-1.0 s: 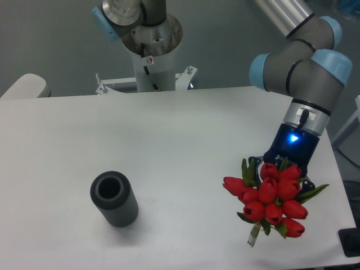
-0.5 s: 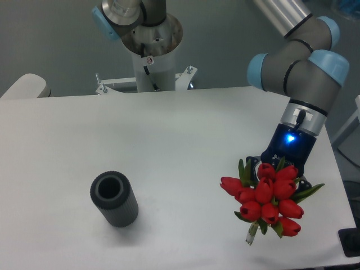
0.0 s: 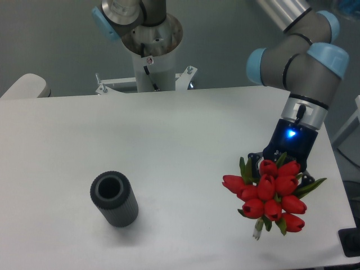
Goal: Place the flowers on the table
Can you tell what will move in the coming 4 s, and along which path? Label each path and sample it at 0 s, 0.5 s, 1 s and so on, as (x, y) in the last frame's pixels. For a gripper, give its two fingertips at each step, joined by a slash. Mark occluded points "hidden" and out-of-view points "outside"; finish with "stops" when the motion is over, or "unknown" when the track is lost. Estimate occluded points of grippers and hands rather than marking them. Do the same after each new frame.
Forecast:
red tulip bouquet: (271, 195) (268, 186) (249, 185) (229, 184) (226, 181) (227, 188) (230, 200) (234, 210) (234, 211)
gripper: (267, 212)/(258, 207) (271, 199)/(264, 196) (258, 185)/(251, 183) (244, 177)/(239, 174) (237, 170)/(234, 168) (238, 179)/(234, 176) (245, 190)/(236, 184) (260, 205)/(238, 191) (280, 220)/(250, 201)

